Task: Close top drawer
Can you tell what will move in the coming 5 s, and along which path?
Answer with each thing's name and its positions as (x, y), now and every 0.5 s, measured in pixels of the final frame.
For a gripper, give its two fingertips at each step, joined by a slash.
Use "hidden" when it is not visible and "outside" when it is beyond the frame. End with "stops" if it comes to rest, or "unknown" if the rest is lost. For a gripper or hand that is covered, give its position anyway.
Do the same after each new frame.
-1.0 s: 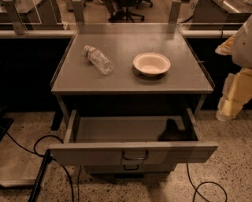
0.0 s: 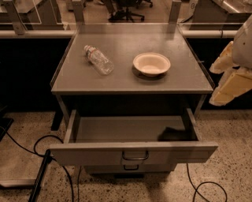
robot gripper with yellow fingers: (211, 70)/(211, 103) (212, 76)/(212, 99) (213, 82)/(213, 95) (214, 98)/(214, 105) (214, 134)/(213, 141) (206, 142)/(205, 149) (199, 150)/(197, 157) (191, 155)/(189, 162) (184, 154)/(182, 161) (181, 152)/(179, 158) (177, 150)/(175, 156)

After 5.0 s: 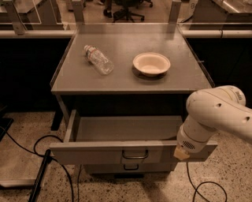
grey top drawer: (133, 138) (133, 135) (133, 135) (133, 135) (133, 130) (132, 126) (132, 126) (132, 126) (132, 126) (132, 122) (132, 119)
robot gripper with yellow fingers: (177, 150)/(175, 156) (175, 144)/(173, 151) (176, 144)/(173, 151) (176, 142)/(172, 156) (179, 135)/(170, 166) (179, 132)/(169, 169) (177, 139)/(171, 161) (175, 141)/(172, 149) (172, 133)/(170, 138) (170, 127)/(168, 133) (168, 121)/(166, 127)

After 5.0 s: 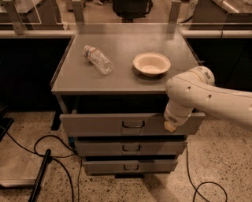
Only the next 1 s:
robot gripper with yellow fingers: (168, 121)/(166, 127) (167, 120)/(165, 129) (168, 118)/(164, 136)

